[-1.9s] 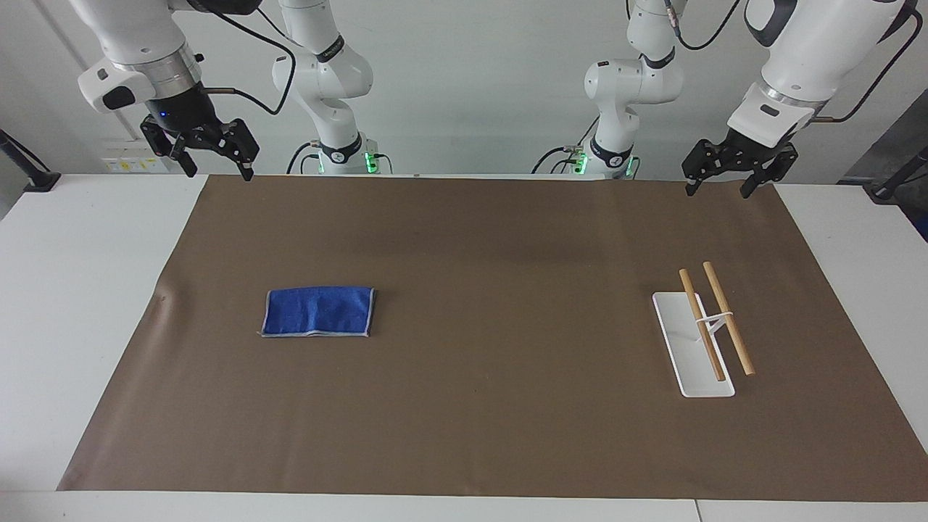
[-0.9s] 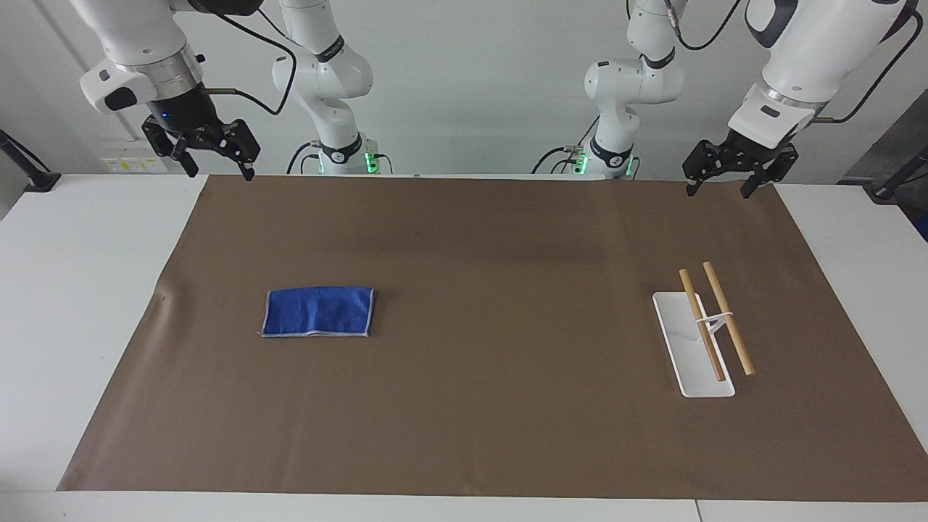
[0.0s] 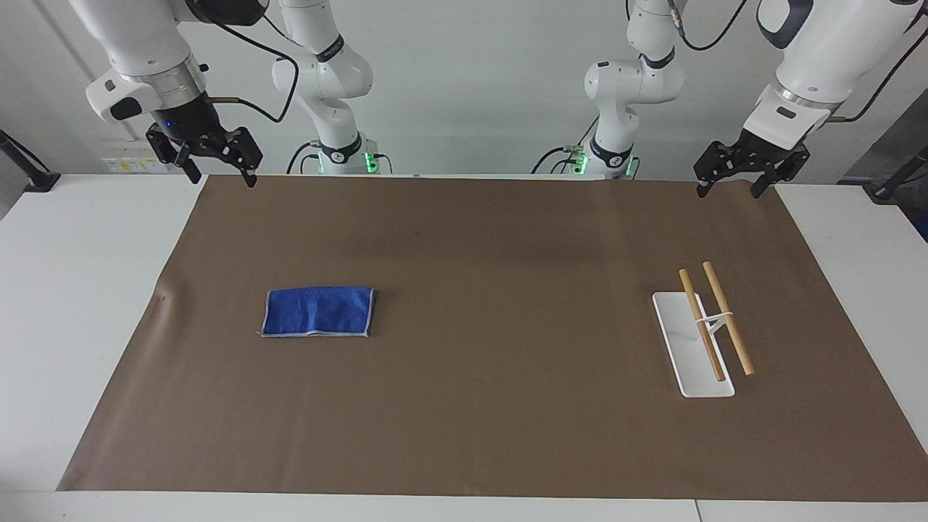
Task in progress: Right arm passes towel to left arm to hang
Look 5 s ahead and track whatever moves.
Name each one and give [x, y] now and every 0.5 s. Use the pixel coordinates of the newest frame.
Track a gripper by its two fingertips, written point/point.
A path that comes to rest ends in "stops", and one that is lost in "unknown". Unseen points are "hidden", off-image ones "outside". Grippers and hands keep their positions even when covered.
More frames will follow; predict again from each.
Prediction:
blue towel: [319, 312] [319, 312] [319, 312] [319, 312] [318, 314] [321, 317] [334, 314] [391, 305] [455, 277] [499, 252] [500, 254]
robot's left gripper: [704, 193]/[754, 193] [704, 193]/[754, 193] [704, 193]/[754, 193] [704, 193]/[754, 193] [704, 193]/[754, 193] [704, 193]/[754, 193] [703, 193]/[754, 193] [681, 204]/[729, 208] [618, 235]/[653, 234] [567, 255]/[588, 246] [521, 252]/[528, 240]
robot's right gripper: [199, 180]/[251, 184] [239, 251]/[285, 253] [277, 301]/[319, 301] [301, 322]/[340, 320] [301, 323]/[335, 321] [314, 321]/[318, 321] [322, 316]/[323, 316] [378, 305]/[379, 305] [444, 279]/[445, 278] [487, 255]/[487, 254] [487, 257]/[488, 256]

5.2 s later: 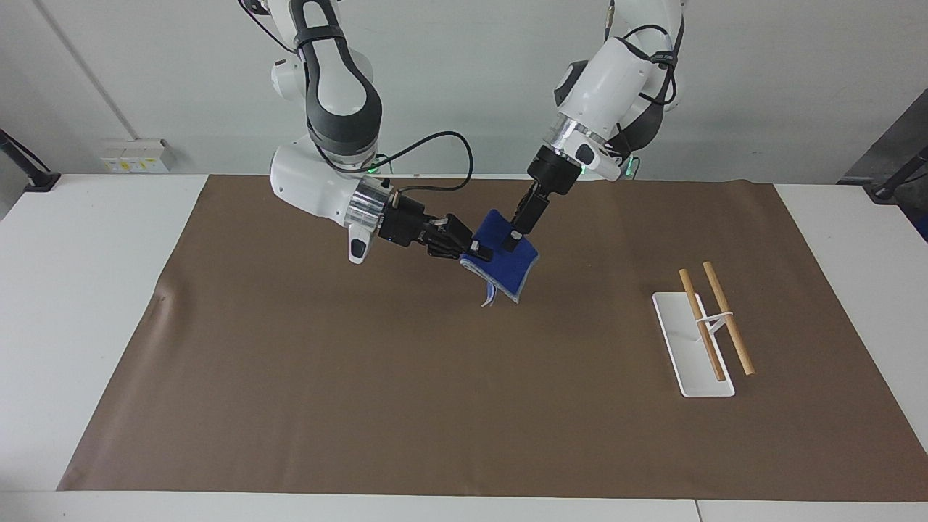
blue towel: [500, 255] [502, 254] [508, 258] [545, 280] [612, 312] [694, 323] [722, 320] [726, 319] [724, 319] [717, 323] [712, 325]
robot's left gripper: [509, 249]/[510, 237] [512, 255]/[512, 253] [519, 258]/[519, 257] [551, 271]/[551, 271] [627, 306]/[626, 305] [720, 320]/[719, 319] [770, 316]/[769, 316] [776, 313]/[775, 312] [798, 312]/[781, 307] [827, 304]/[777, 292] [801, 298]/[758, 284]
robot's right gripper: [489, 257]/[489, 257] [489, 255]/[490, 255] [486, 258]/[489, 255] [423, 272]/[457, 257] [334, 262]/[380, 260] [273, 215]/[322, 218] [236, 197]/[285, 203] [182, 180]/[232, 185] [189, 178]/[238, 184] [202, 175]/[252, 180] [202, 176]/[253, 180]

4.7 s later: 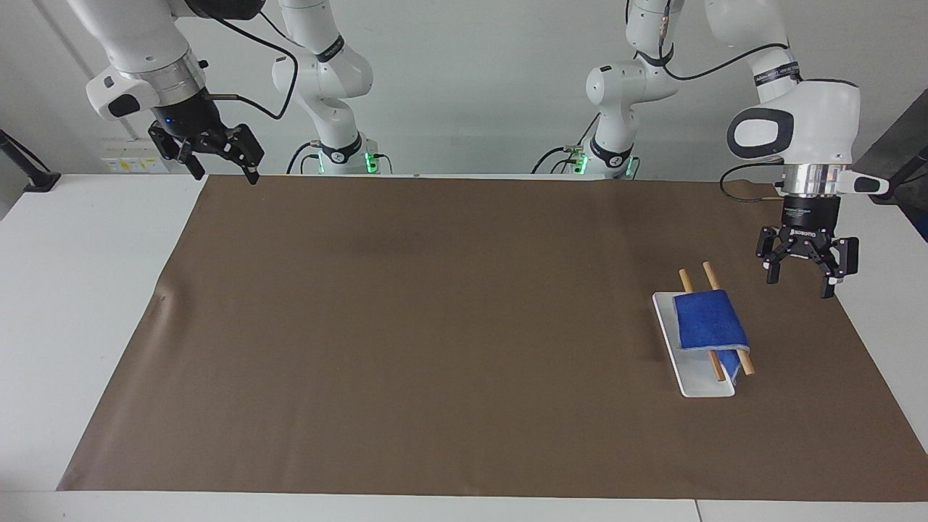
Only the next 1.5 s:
robot's left gripper: [829, 297]/[778, 284] [742, 300]/[719, 285] [693, 277]/[715, 267] [732, 227]/[783, 226]

